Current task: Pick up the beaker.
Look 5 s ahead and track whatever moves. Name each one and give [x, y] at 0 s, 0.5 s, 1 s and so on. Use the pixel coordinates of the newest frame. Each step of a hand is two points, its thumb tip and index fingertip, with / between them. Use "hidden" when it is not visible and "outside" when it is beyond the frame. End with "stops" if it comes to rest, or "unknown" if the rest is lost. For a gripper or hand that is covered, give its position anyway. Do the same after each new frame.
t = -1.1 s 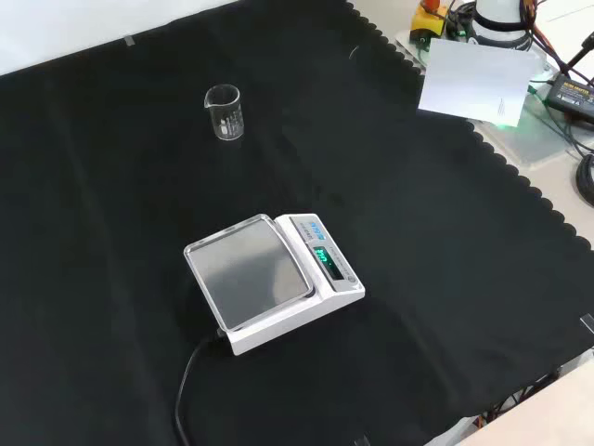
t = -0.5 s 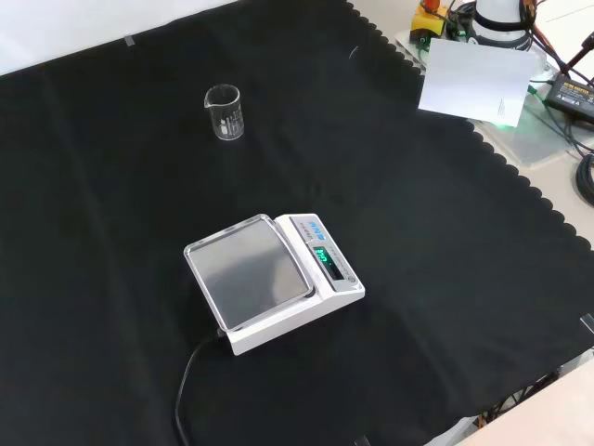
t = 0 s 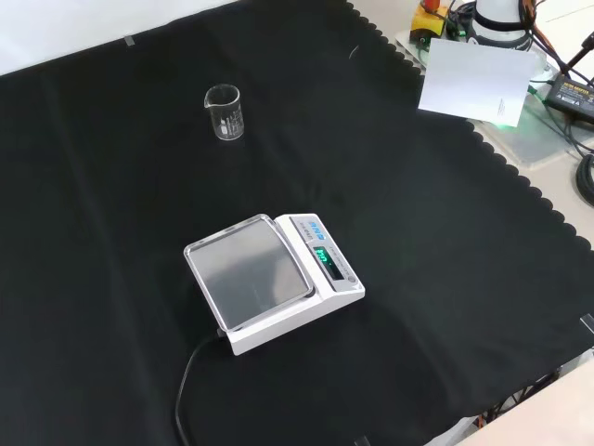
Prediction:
white robot hand: outside outside outside outside [172, 22]/[252, 38] [161, 48]/[237, 61] [170, 65]/[244, 74] [184, 86]/[261, 90] [181, 103]/[260, 103] [177, 110]/[254, 108] [180, 112]/[255, 110]

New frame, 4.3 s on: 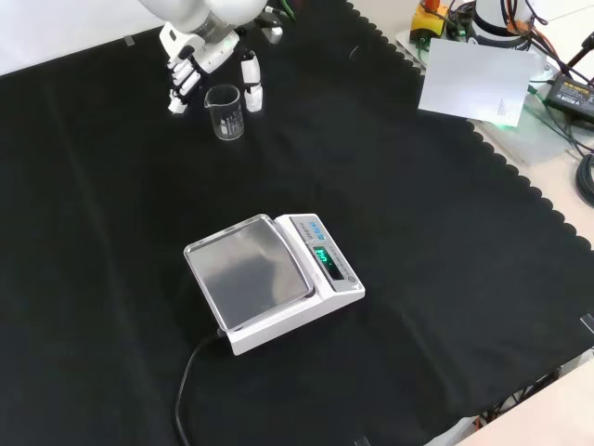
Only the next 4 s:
white robot hand: [176, 109]/[254, 108] [179, 111]/[255, 109] [181, 114]/[255, 111] [189, 120]/[256, 114] [201, 121]/[256, 116] [215, 118]/[253, 117] [210, 117]/[249, 116] [204, 116]/[244, 116] [199, 115]/[239, 115]

